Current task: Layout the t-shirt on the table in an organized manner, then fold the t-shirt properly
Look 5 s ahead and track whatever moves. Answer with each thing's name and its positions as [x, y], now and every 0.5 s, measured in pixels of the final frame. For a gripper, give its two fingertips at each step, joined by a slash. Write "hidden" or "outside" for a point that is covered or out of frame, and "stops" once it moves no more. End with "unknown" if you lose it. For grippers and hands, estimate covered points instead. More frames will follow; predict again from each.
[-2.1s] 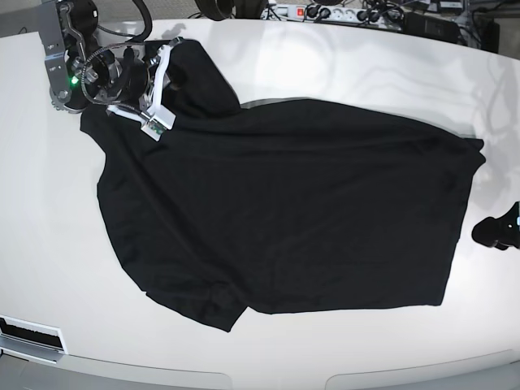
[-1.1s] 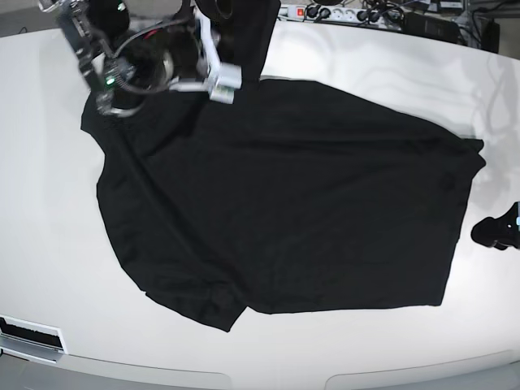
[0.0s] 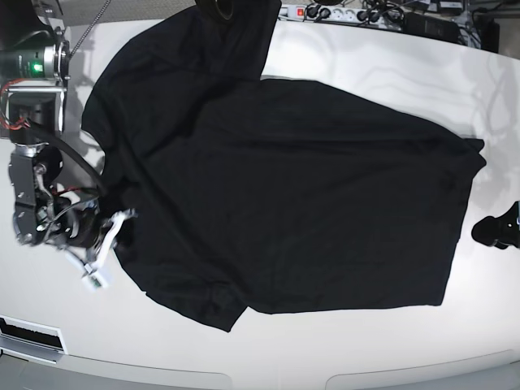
black t-shirt: [268, 183] [270, 183] [271, 183] [263, 185] [255, 186] [252, 187] stops
robot's left gripper: [494, 241]/[480, 237] [492, 241]/[478, 238] [492, 241]/[478, 238] [492, 241]/[479, 238] [492, 241]/[478, 237] [493, 244]/[480, 240] [508, 248]/[492, 248] [428, 218]/[427, 218] [423, 192]/[423, 192] [437, 253]/[436, 253] [497, 259]/[497, 259]
robot's right gripper: [133, 246]/[132, 247] [123, 218]/[122, 218] [125, 237]/[124, 238] [170, 224]/[169, 224] [144, 205]/[143, 206] [168, 261]/[167, 261] [193, 156]/[192, 156] [194, 134]/[193, 135] [192, 138]/[192, 139] [192, 146]/[191, 146] [191, 159]/[191, 159]

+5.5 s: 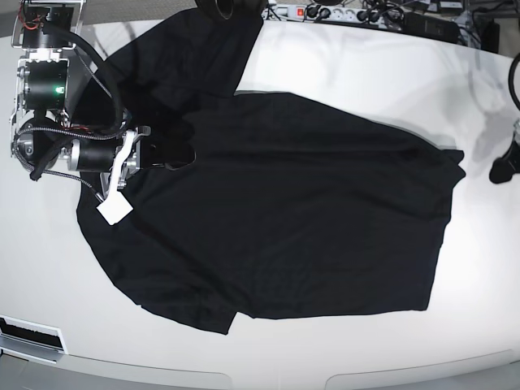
robot's left gripper: [500, 182]/[500, 182] [475, 161]/[469, 174] [474, 182]/[467, 196] [469, 176]/[463, 186] [464, 178]/[459, 185] [479, 221]/[479, 222] [469, 181]/[469, 182] [471, 181]/[470, 182] [471, 181]/[471, 182] [471, 182]/[471, 182] [479, 183]/[479, 183]
robot's right gripper: [191, 159]/[191, 160] [193, 161]/[192, 161] [193, 161]/[192, 161] [193, 161]/[192, 161] [193, 161]/[192, 161] [193, 160]/[192, 161] [192, 101]/[192, 102] [104, 75]/[103, 75] [132, 77]/[120, 75] [123, 84]/[112, 82] [142, 76]/[140, 76]

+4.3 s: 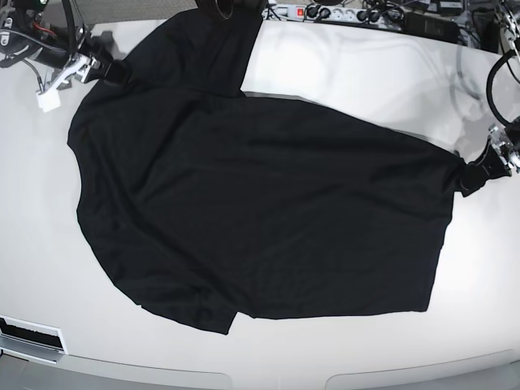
black t-shirt: [250, 191] [251, 188] [252, 185] [253, 175] [248, 156] [252, 143] [253, 137] [253, 133] [253, 136] [252, 142] [250, 150]
robot's left gripper: [471, 181]/[470, 182] [471, 182]/[471, 182] [475, 180]/[474, 180] [448, 117]/[447, 117] [466, 85]/[465, 84] [472, 36]/[471, 35] [472, 36]/[472, 35] [475, 20]/[475, 19] [477, 65]/[476, 65] [476, 78]/[476, 78] [482, 102]/[481, 101]
robot's right gripper: [129, 78]/[119, 77] [137, 78]/[136, 78] [114, 88]/[113, 88] [106, 65]/[104, 66] [77, 41]/[75, 42] [78, 42]/[77, 43] [80, 18]/[79, 19] [83, 18]/[81, 19] [88, 26]/[86, 27] [83, 61]/[81, 63] [83, 79]/[81, 80]

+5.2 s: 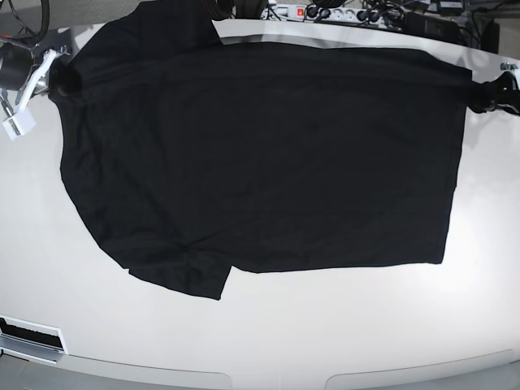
black t-shirt: [249, 153] [249, 159] [249, 161] [251, 165] [252, 168] [252, 169] [254, 173] stops
robot's left gripper: [483, 103]/[482, 103] [489, 134]/[488, 133] [488, 147]/[487, 146] [498, 160]/[485, 152] [500, 165]/[484, 156] [500, 165]/[484, 157] [498, 163]/[486, 156] [498, 163]/[486, 156] [498, 164]/[485, 157] [498, 164]/[485, 158] [486, 167]/[485, 167]
robot's right gripper: [82, 91]/[80, 92] [89, 113]/[87, 114] [90, 118]/[88, 118] [96, 139]/[70, 148] [132, 74]/[108, 85] [149, 62]/[127, 64] [180, 68]/[179, 69] [179, 142]/[178, 143] [194, 193]/[193, 194] [191, 221]/[167, 230] [166, 199]/[165, 200]

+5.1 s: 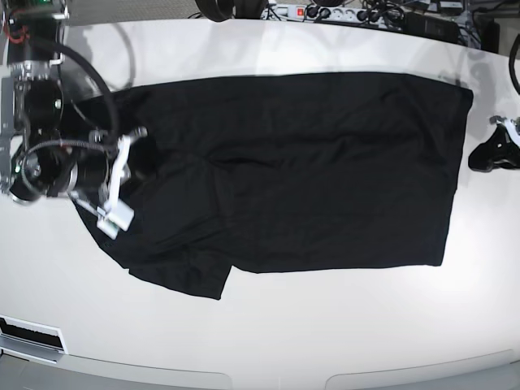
black t-shirt: [257, 176] [257, 178] [258, 179] [259, 167] [256, 148] [250, 129] stops
robot's left gripper: [482, 166]/[482, 166] [435, 154]/[435, 154] [426, 139]/[426, 139] [435, 124]/[434, 124] [436, 95]/[436, 95] [437, 94]/[436, 94] [436, 75]/[436, 75] [428, 92]/[428, 92] [485, 185]/[485, 185] [489, 215]/[466, 220] [454, 210]/[431, 216]
robot's right gripper: [158, 174]/[157, 175] [135, 156]/[134, 157] [139, 132]/[138, 132] [132, 105]/[131, 105] [129, 74]/[128, 74] [127, 47]/[126, 47] [118, 56]/[117, 57] [112, 73]/[111, 74] [133, 84]/[132, 85] [142, 89]/[128, 102] [142, 91]/[128, 104]

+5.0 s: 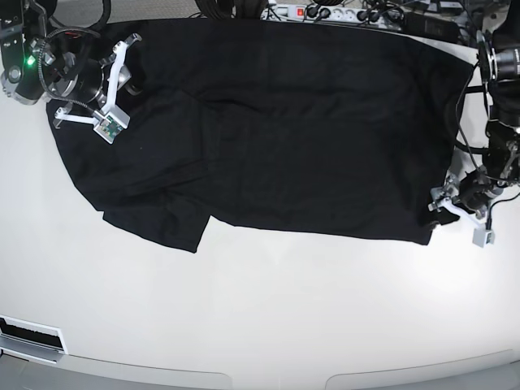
black t-shirt: [249, 128] [250, 128] [254, 130] [257, 132] [259, 132] [260, 133] [261, 136] [262, 139] [264, 145] [268, 154] [271, 147]
robot's left gripper: [454, 210]/[431, 216] [425, 210]/[424, 210] [433, 210]/[432, 211] [441, 210]/[440, 210] [439, 210]/[438, 211] [437, 212]/[436, 212] [447, 238]/[446, 238] [437, 197]/[436, 197] [437, 199]/[436, 199] [446, 234]/[445, 234] [467, 220]/[466, 221]
robot's right gripper: [142, 91]/[128, 104] [131, 123]/[115, 134] [111, 213]/[87, 218] [128, 203]/[108, 205] [130, 206]/[109, 209] [131, 221]/[130, 221] [130, 244]/[126, 246] [127, 209]/[103, 211] [132, 234]/[131, 234] [125, 244]/[123, 244] [124, 205]/[123, 206]

